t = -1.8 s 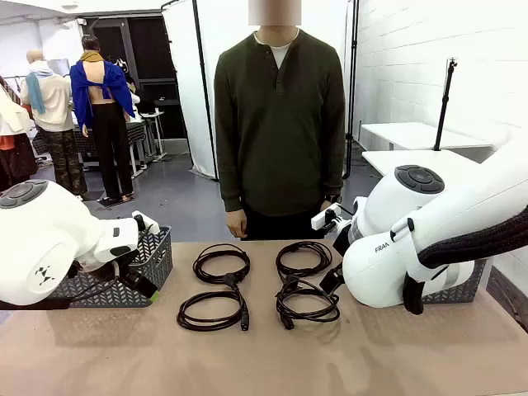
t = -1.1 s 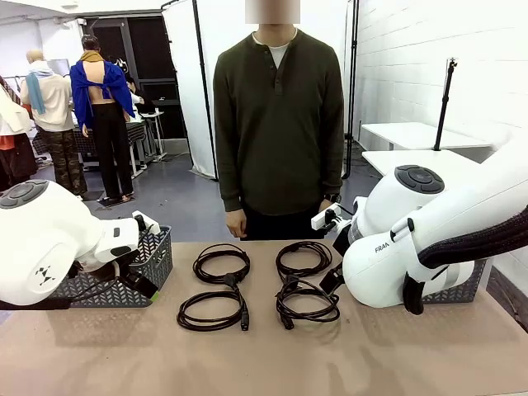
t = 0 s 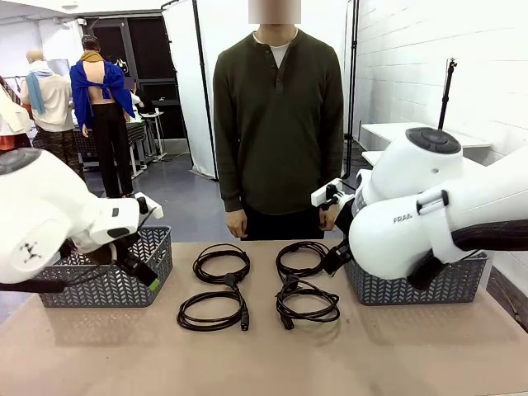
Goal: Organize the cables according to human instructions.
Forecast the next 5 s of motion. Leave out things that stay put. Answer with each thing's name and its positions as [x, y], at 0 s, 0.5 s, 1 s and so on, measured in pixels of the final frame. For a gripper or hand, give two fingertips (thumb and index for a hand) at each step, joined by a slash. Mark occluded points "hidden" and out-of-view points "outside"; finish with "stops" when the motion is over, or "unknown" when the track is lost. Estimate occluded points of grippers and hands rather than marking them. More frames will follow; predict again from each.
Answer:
hand on the left: [244, 232]/[241, 237] [245, 232]/[241, 237] [245, 233]/[241, 238] [246, 233]/[243, 238] [250, 233]/[247, 238] [254, 233]/[252, 238] [261, 227]/[258, 233] [261, 227]/[258, 233] [250, 229]/[247, 234] [239, 229]/[237, 235] [237, 230]/[235, 236]
hand on the right: [322, 225]/[325, 231] [322, 226]/[325, 231] [322, 226]/[326, 232] [327, 224]/[332, 230] [350, 216]/[361, 221] [374, 207]/[390, 211] [373, 210]/[389, 219] [371, 213]/[387, 221] [370, 210]/[387, 218] [372, 211]/[389, 219] [374, 214]/[393, 220]
robot's left gripper: [155, 287]/[129, 269] [145, 254]/[124, 237] [126, 247]/[114, 229] [117, 239]/[107, 221] stops
robot's right gripper: [355, 253]/[328, 272] [362, 232]/[339, 253] [375, 220]/[357, 241] [373, 218]/[356, 239] [374, 218]/[357, 238] [374, 218]/[357, 238] [374, 218]/[357, 238] [374, 218]/[357, 238] [374, 218]/[356, 239] [352, 223]/[329, 241] [333, 243]/[305, 259]

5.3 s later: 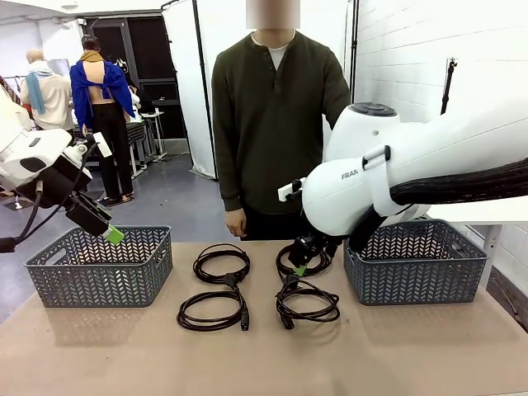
robot's right gripper: [328, 257]/[298, 273] [326, 258]/[297, 274] [326, 263]/[294, 275] [313, 282]/[276, 286] [306, 288]/[269, 290] [306, 293]/[270, 295] [306, 293]/[270, 294] [306, 298]/[270, 299] [305, 302]/[269, 303] [307, 303]/[272, 304] [304, 307]/[270, 308]

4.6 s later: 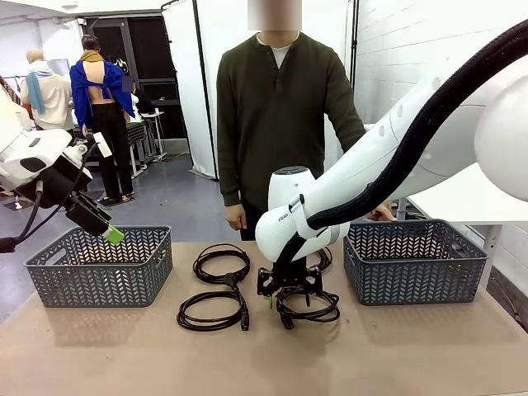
coiled black power cable: [307, 302] [309, 303] [310, 303] [310, 303] [310, 293] [313, 266] [314, 247] [315, 246] [331, 235] [365, 209] [391, 207]
hand on the right: [376, 215]/[396, 220] [376, 215]/[396, 220] [376, 215]/[396, 220] [376, 215]/[396, 220] [361, 216]/[375, 221] [334, 218]/[338, 223] [324, 220]/[327, 225] stops
robot's right gripper: [306, 304]/[271, 305] [304, 307]/[272, 308] [293, 311]/[279, 312] [286, 311]/[279, 311] [287, 293]/[280, 294] [296, 266]/[291, 270] [306, 248]/[303, 252] [305, 248]/[301, 252] [318, 233]/[315, 237] [357, 203]/[356, 207] [393, 200]/[394, 203]

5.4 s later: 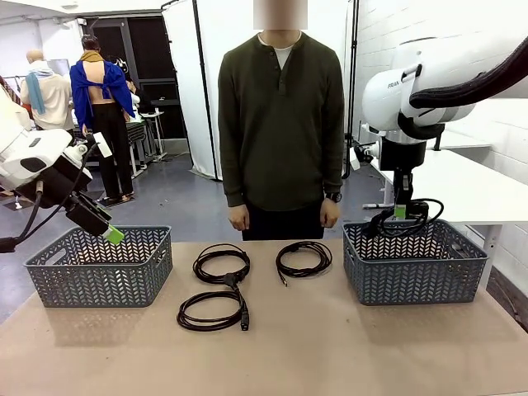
coiled black power cable: [403, 219] [406, 229] [408, 242] [409, 254] [408, 264] stops
robot's right gripper: [398, 212]/[398, 216] [401, 223]/[401, 227] [403, 229]/[403, 232] [402, 228]/[402, 234] [402, 211]/[398, 225] [400, 207]/[395, 222] [400, 207]/[396, 222] [386, 204]/[378, 220] [357, 220]/[344, 238] [335, 239]/[321, 257] [335, 242]/[322, 261]

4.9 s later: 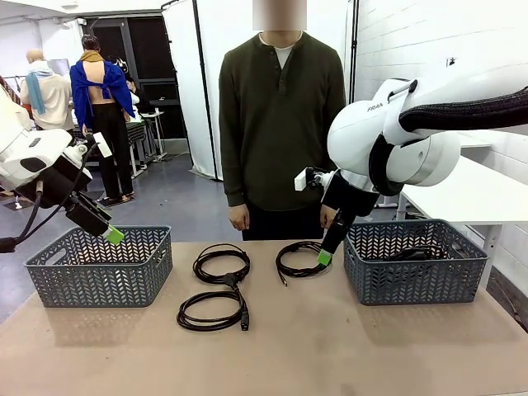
hand on the left: [248, 227]/[244, 231] [248, 227]/[244, 231] [250, 227]/[246, 231] [254, 224]/[250, 229] [258, 222]/[255, 227] [260, 220]/[256, 225] [258, 221]/[254, 226] [253, 223]/[249, 228] [246, 225]/[242, 229] stops
hand on the right: [322, 224]/[325, 229] [322, 224]/[326, 229] [330, 223]/[336, 228] [348, 220]/[359, 225] [366, 217]/[383, 222] [377, 215]/[397, 220] stops
robot's right gripper: [334, 243]/[322, 262] [336, 242]/[323, 260] [336, 242]/[323, 260] [336, 242]/[323, 260] [336, 242]/[323, 260] [336, 242]/[323, 260] [336, 242]/[323, 260] [333, 235]/[315, 250] [327, 230]/[298, 237] [319, 230]/[288, 231] [319, 229]/[287, 230]

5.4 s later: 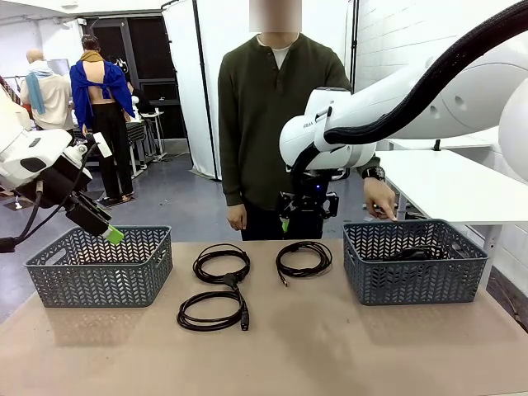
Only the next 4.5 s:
robot's right gripper: [318, 230]/[286, 229] [316, 233]/[285, 226] [309, 237]/[283, 226] [308, 238]/[285, 226] [307, 239]/[284, 227] [305, 244]/[283, 231] [303, 250]/[283, 236] [302, 255]/[283, 242] [302, 259]/[283, 247] [302, 261]/[283, 250]

